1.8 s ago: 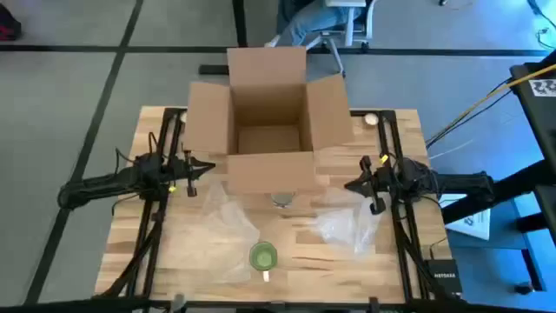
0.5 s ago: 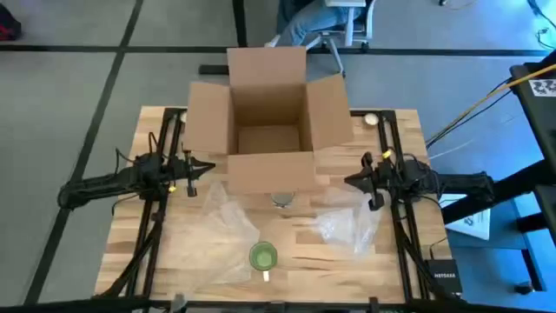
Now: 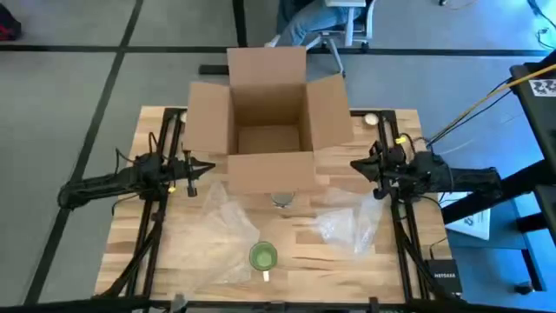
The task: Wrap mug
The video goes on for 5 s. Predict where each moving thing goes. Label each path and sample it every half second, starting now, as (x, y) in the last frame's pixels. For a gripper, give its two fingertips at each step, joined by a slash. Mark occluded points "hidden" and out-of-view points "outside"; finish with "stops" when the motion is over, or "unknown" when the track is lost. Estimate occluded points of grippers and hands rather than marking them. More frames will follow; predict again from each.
clear bubble wrap sheet: (349, 221) (349, 221) (349, 222) (346, 223) (342, 220) (337, 217) (343, 224) (349, 232) (351, 233) (350, 231) (349, 227)
right gripper: (350, 164)/(350, 163) (337, 200)/(336, 194) (327, 223)/(325, 215) (325, 224)/(324, 219) (330, 224)/(329, 221) (337, 226)/(336, 224) (344, 213)/(343, 211) (351, 200)/(350, 198) (354, 189)/(354, 187) (356, 179)/(355, 176) (332, 228)/(331, 215)

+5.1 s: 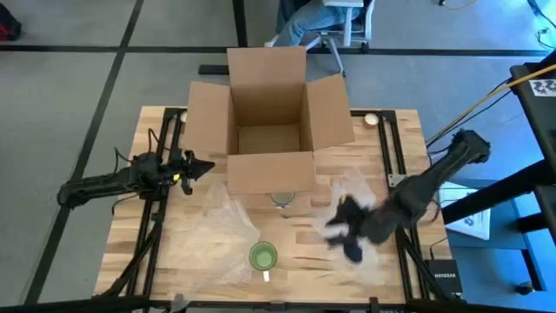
clear bubble wrap sheet: (349, 226) (344, 217) (341, 224) (334, 231) (337, 231) (340, 228) (349, 218) (357, 209) (358, 207) (354, 212) (347, 220)
right gripper: (326, 241)/(325, 225) (318, 260)/(328, 259) (324, 249)/(328, 249) (332, 231)/(334, 231) (335, 235)/(337, 235) (338, 235)/(339, 235) (350, 228)/(351, 228) (362, 221)/(363, 221) (354, 231)/(355, 231) (334, 245)/(336, 245) (324, 241)/(325, 241)

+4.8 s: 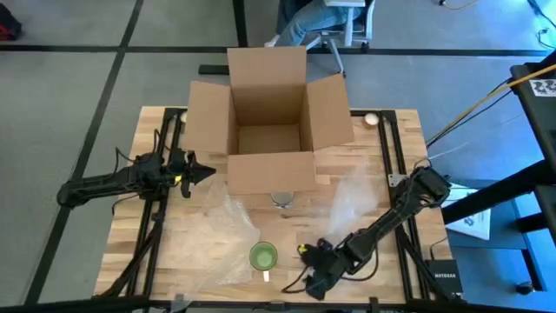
clear bubble wrap sheet: (349, 217) (342, 223) (336, 229) (333, 233) (332, 234) (330, 233) (338, 227) (343, 223) (340, 222) (335, 223) (334, 219)
right gripper: (316, 253)/(318, 253) (335, 223)/(337, 223) (350, 198)/(352, 198) (345, 201)/(347, 201) (338, 205)/(339, 205) (336, 201)/(338, 201) (355, 207)/(357, 207) (361, 201)/(363, 201) (349, 196)/(351, 196) (334, 193)/(335, 193) (334, 182)/(336, 182)

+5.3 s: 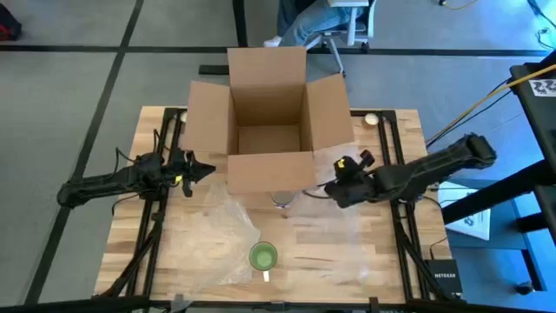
gray mug: (282, 197) (282, 197) (282, 197) (282, 197) hidden hidden (344, 195) stops
right gripper: (345, 170)/(347, 170) (343, 170)/(347, 168) (305, 228)/(309, 206) (279, 206)/(282, 196) (289, 205)/(291, 202) (321, 203)/(323, 201) (338, 212)/(342, 211) (333, 237)/(343, 236) (329, 262)/(344, 261) (327, 279)/(346, 279) (329, 287)/(348, 287)

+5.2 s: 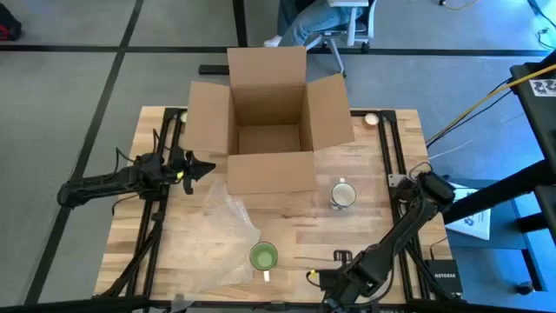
clear bubble wrap sheet: (339, 217) (339, 217) (339, 217) (339, 218) (338, 222) (337, 225) (339, 216) (340, 210) (341, 204) stops
gray mug: (343, 194) (343, 194) (343, 194) (343, 195) (342, 203) (341, 214) (341, 214) (341, 214) (341, 214) (341, 214) hidden
right gripper: (330, 290)/(349, 290) (332, 286)/(346, 286) (334, 283)/(342, 283) (335, 281)/(338, 281) (332, 283)/(334, 283) (330, 281)/(333, 281) (336, 252)/(339, 252) (337, 232)/(339, 233) (337, 213)/(340, 214) (334, 215)/(337, 216) (330, 217)/(333, 218)

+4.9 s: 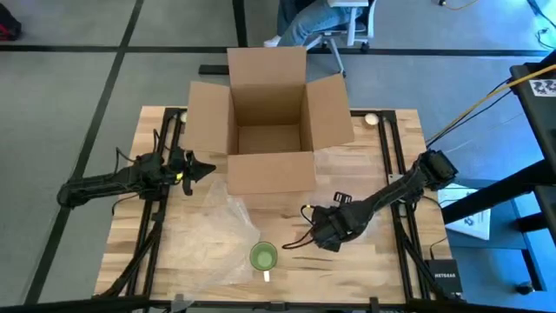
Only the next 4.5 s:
clear bubble wrap sheet: (341, 202) (339, 203) (339, 203) (339, 203) (339, 203) (339, 205) (340, 209) (341, 212) stops
right gripper: (331, 217)/(334, 217) (328, 217)/(331, 218) (328, 208)/(337, 206) (324, 213)/(338, 206) (327, 217)/(338, 211) (328, 214)/(336, 210) (328, 212)/(334, 209) (328, 210)/(333, 208) (335, 212)/(341, 210) (340, 220)/(351, 218)

